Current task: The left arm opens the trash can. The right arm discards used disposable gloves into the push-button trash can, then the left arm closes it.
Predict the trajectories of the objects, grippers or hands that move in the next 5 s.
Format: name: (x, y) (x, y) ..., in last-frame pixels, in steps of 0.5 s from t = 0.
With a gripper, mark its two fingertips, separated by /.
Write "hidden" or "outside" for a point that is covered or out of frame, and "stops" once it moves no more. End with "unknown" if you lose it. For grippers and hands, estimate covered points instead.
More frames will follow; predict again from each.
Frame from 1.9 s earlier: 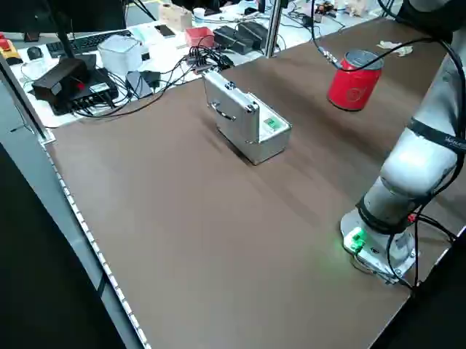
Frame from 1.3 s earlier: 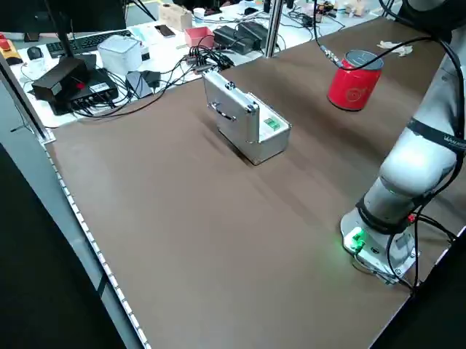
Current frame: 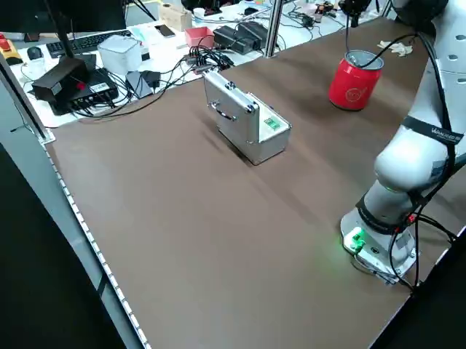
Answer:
left gripper: (352, 26)/(356, 26) (360, 32)/(363, 32) (367, 39)/(371, 39) (372, 45)/(375, 45) (370, 50)/(374, 50) (369, 52)/(373, 52) stops
right gripper: (400, 32)/(414, 39) (398, 37)/(410, 44) (396, 42)/(407, 48) (395, 46)/(404, 51) (397, 47)/(402, 50) (397, 47)/(402, 49) (398, 47)/(402, 49) (398, 45)/(402, 47) (399, 38)/(403, 39) (400, 31)/(404, 32) (399, 21)/(402, 22)

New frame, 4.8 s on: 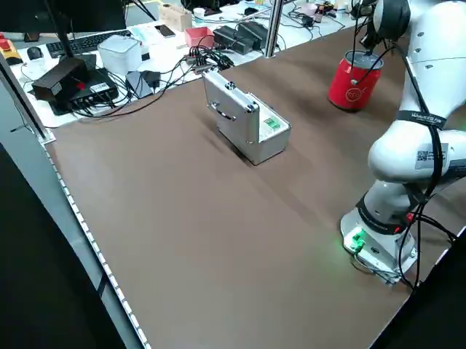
white disposable glove: hidden hidden (379, 9) (378, 13) (375, 18) (373, 24) (372, 30) (372, 36) hidden hidden hidden
left gripper: (366, 56)/(370, 56) (366, 47)/(369, 47) (355, 28)/(358, 28) outside outside outside outside outside outside outside outside
right gripper: (400, 26)/(404, 28) (396, 13)/(399, 14) (388, 7)/(392, 8) (383, 8)/(386, 10) (378, 14)/(382, 15) (376, 20)/(379, 20) (374, 26)/(378, 27) (373, 32)/(377, 33) (371, 36)/(375, 37) (369, 39)/(373, 39) (367, 41)/(371, 42)

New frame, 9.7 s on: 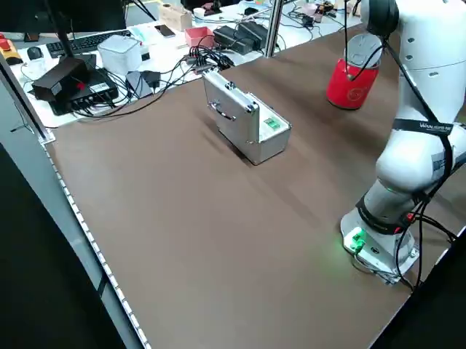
left gripper: (378, 35)/(382, 35) (376, 36)/(380, 36) (375, 37)/(378, 37) (373, 39)/(377, 39) (372, 42)/(376, 42) (371, 45)/(375, 45) (370, 47)/(374, 47) (369, 51)/(373, 51) (369, 53)/(372, 53) stops

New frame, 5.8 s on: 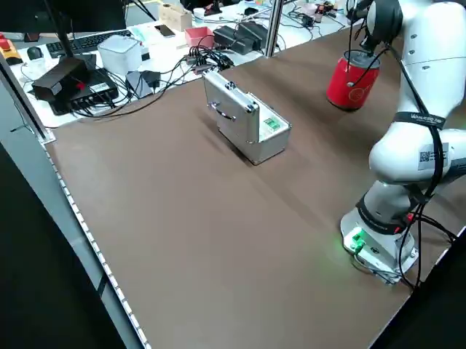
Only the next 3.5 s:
left gripper: (368, 56)/(371, 56) (367, 54)/(371, 54) (355, 47)/(358, 47) (341, 40)/(345, 40) (326, 32)/(330, 32) (296, 23)/(300, 23) outside outside

